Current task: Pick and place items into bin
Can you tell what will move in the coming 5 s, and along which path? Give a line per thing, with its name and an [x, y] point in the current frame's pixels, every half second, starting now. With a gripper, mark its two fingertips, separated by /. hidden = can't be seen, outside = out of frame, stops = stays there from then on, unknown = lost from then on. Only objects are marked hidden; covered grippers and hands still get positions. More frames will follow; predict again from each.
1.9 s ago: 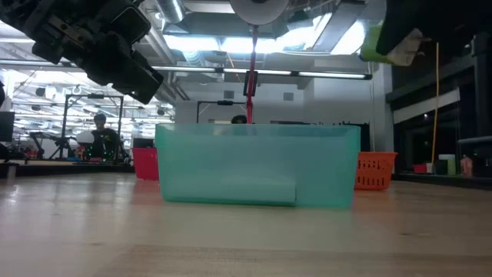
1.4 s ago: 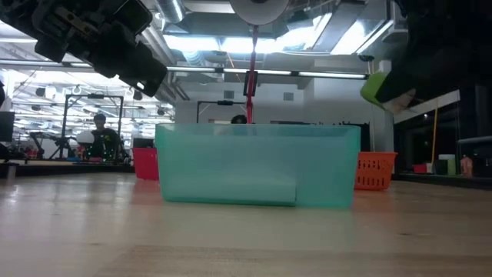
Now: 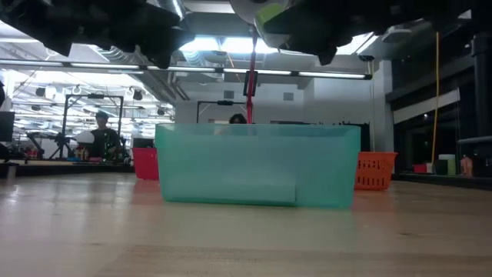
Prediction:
green plush toy with tag: [275, 20] [267, 10] [260, 5] [256, 3] [254, 3] [253, 4] [246, 4] [231, 14] [203, 40] [176, 67] [166, 92]
robot's left gripper: [193, 35]/[180, 20] [206, 21]/[197, 1] [243, 16]/outside [267, 11]/outside [269, 10]/outside [268, 14]/[267, 2] [259, 16]/[256, 6] [232, 9]/outside [189, 15]/[183, 6] [173, 68]/[174, 64] [169, 92]/[173, 89]
robot's right gripper: [266, 33]/[267, 42] [256, 26]/[257, 35] [255, 14]/[255, 24] [255, 14]/[255, 23] [255, 14]/[255, 23] [255, 13]/[255, 24] [255, 10]/[255, 27] [255, 21]/[257, 33] [257, 35]/[258, 36] [253, 46]/[253, 47] [252, 55]/[252, 55]

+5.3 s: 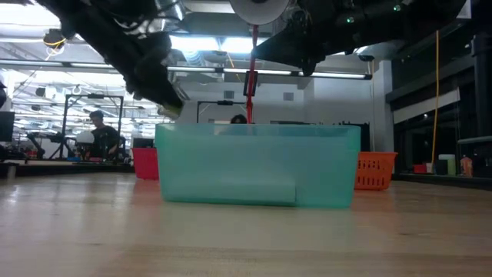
robot's left gripper: [175, 106]/[179, 104] [177, 131]/[180, 131] [176, 142]/[177, 144] [175, 143]/[177, 145] [176, 144]/[177, 145] [177, 140]/[179, 143] [178, 139]/[180, 143] [177, 139]/[180, 144] [187, 109]/[187, 109] [162, 88]/[162, 88] [138, 55]/[138, 55]
robot's right gripper: [252, 55]/[252, 55] [252, 57]/[252, 57] [252, 58]/[252, 58] [252, 58]/[252, 58] [252, 58]/[252, 58] [252, 57]/[252, 57] [252, 57]/[252, 57] [252, 57]/[252, 57] [261, 55]/[261, 55] [287, 72]/[287, 72] [311, 45]/[311, 45]

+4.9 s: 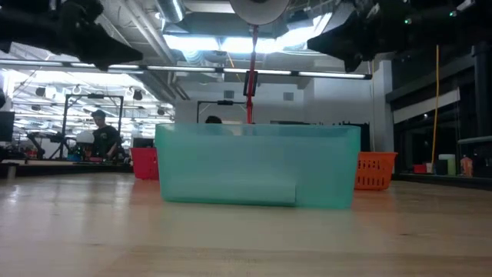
robot's left gripper: [143, 58]/[143, 58] [131, 56]/[131, 56] [136, 64]/[136, 64] [138, 75]/[138, 75] stops
robot's right gripper: [306, 45]/[306, 45] [323, 32]/[323, 32] [340, 36]/[340, 36] [364, 29]/[364, 29] [380, 64]/[380, 64] [380, 68]/[380, 68] [383, 67]/[383, 67] [418, 45]/[418, 45] [418, 51]/[418, 51] stops

